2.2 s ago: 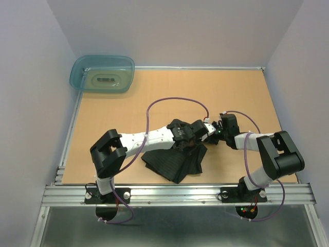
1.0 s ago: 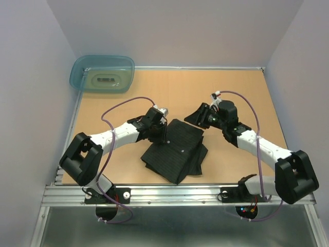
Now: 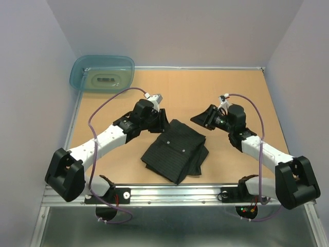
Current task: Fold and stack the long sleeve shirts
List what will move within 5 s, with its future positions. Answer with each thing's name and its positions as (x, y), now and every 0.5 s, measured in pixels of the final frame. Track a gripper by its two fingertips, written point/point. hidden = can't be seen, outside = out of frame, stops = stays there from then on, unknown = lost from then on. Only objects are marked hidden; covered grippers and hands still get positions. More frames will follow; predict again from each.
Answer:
dark pinstriped button-up shirt: (175, 151) (175, 152) (180, 143) (182, 138) (182, 138) (182, 138) (182, 134) (183, 124) (186, 111) stops
robot's left gripper: (166, 128)/(172, 128) (176, 130)/(177, 130) (166, 120)/(168, 119) (168, 99)/(170, 99) (170, 117)/(171, 117) (166, 114)/(169, 113) (169, 152)/(172, 152) (167, 150)/(169, 149) (177, 129)/(180, 128) (181, 132)/(184, 131) (192, 144)/(195, 144)
robot's right gripper: (190, 120)/(192, 121) (188, 146)/(190, 149) (190, 128)/(193, 130) (186, 99)/(188, 101) (184, 110)/(186, 112) (194, 103)/(196, 105) (184, 143)/(186, 145) (189, 141)/(190, 143) (194, 111)/(196, 113) (196, 123)/(198, 125) (202, 113)/(204, 114)

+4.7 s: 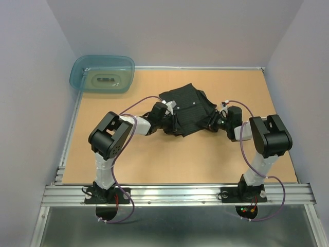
dark pinstriped button-up shirt: (187, 110) (186, 112) (186, 112) (182, 113) (172, 117) (168, 119) (168, 119) (166, 120) (163, 127) (161, 133) (161, 133)
robot's left gripper: (182, 133)/(185, 132) (180, 122)/(183, 122) (168, 105)/(171, 104) (164, 108)/(166, 107) (154, 131)/(156, 130) (150, 131)/(151, 130) (140, 133)/(142, 131) (138, 117)/(146, 114) (140, 117)/(148, 115) (144, 103)/(154, 103) (153, 132)/(162, 133)
robot's right gripper: (197, 122)/(199, 124) (197, 112)/(200, 113) (173, 128)/(175, 129) (176, 132)/(178, 134) (183, 130)/(186, 131) (160, 128)/(162, 128) (171, 124)/(174, 124) (182, 120)/(189, 120) (166, 147)/(173, 145) (183, 126)/(191, 124) (184, 116)/(192, 110)

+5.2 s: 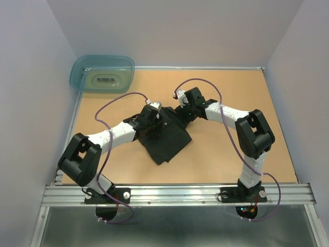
dark pinstriped button-up shirt: (161, 133) (161, 133) (164, 134) (164, 134) (164, 134) (164, 134) (164, 134) (164, 134) (164, 134) (163, 132) (160, 126)
robot's left gripper: (154, 133)/(163, 134) (154, 135)/(163, 135) (156, 136)/(164, 135) (156, 135)/(165, 134) (156, 135)/(165, 134) (157, 135)/(165, 135) (157, 135)/(165, 135) (153, 125)/(166, 126) (146, 128)/(160, 132) (149, 132)/(164, 138) (160, 139)/(173, 148)
robot's right gripper: (182, 121)/(188, 116) (185, 118)/(185, 118) (184, 128)/(186, 126) (185, 119)/(190, 116) (185, 117)/(185, 117) (182, 123)/(182, 123) (181, 125)/(181, 125) (183, 119)/(194, 119) (188, 140)/(197, 147) (182, 137)/(187, 142) (183, 131)/(183, 131)

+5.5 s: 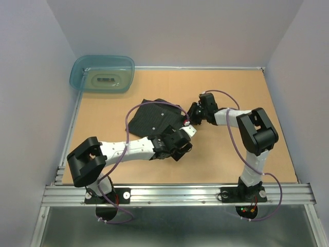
dark pinstriped button-up shirt: (157, 120) (158, 121) (159, 122) (160, 123) (161, 124) (161, 125) (163, 127) (172, 128) (196, 118) (222, 104) (211, 117)
robot's left gripper: (166, 139)/(178, 151) (168, 143)/(174, 155) (170, 150)/(170, 150) (176, 149)/(176, 149) (178, 147)/(178, 147) (180, 140)/(180, 140) (184, 143)/(184, 143) (179, 137)/(191, 147) (140, 103)/(155, 106) (131, 111)/(146, 111) (129, 110)/(143, 110)
robot's right gripper: (182, 120)/(184, 121) (186, 113)/(195, 119) (195, 114)/(205, 122) (191, 123)/(197, 134) (177, 127)/(183, 138) (176, 126)/(181, 137) (174, 125)/(178, 133) (184, 129)/(184, 129) (203, 111)/(203, 111) (242, 86)/(242, 86) (200, 121)/(200, 121)

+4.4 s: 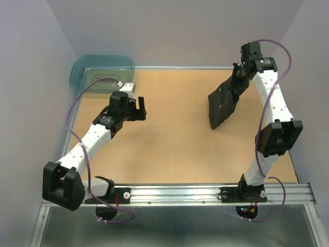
dark pinstriped button-up shirt: (225, 101) (214, 114) (202, 127) (201, 129) stops
robot's left gripper: (131, 112)/(146, 112) (129, 110)/(144, 110) (129, 110)/(143, 110) (127, 110)/(142, 109) (155, 123)/(167, 121) (165, 125)/(174, 123) (166, 118)/(173, 116) (170, 119)/(176, 117) (172, 120)/(175, 119) stops
robot's right gripper: (231, 88)/(231, 88) (212, 110)/(212, 110) (187, 127)/(190, 125) (167, 132)/(179, 124) (202, 107)/(215, 108) (183, 118)/(193, 118) (175, 131)/(184, 130) (175, 123)/(183, 122) (175, 115)/(183, 115) (178, 116)/(179, 116) (178, 120)/(178, 120)

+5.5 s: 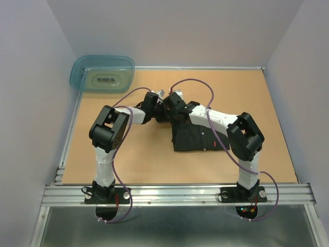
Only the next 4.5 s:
robot's left gripper: (174, 119)/(174, 119) (172, 120)/(172, 120) (160, 109)/(167, 106) (188, 131)/(191, 131) (171, 147)/(174, 147) (183, 112)/(186, 111) (176, 124)/(179, 124) (175, 126)/(178, 126) (173, 128)/(176, 127) (173, 128)/(175, 127)
robot's right gripper: (175, 121)/(175, 121) (170, 120)/(179, 119) (196, 110)/(207, 112) (207, 128)/(213, 133) (210, 133)/(214, 137) (204, 100)/(211, 102) (190, 107)/(197, 108) (190, 112)/(191, 112) (184, 117)/(186, 116) (178, 120)/(184, 114)

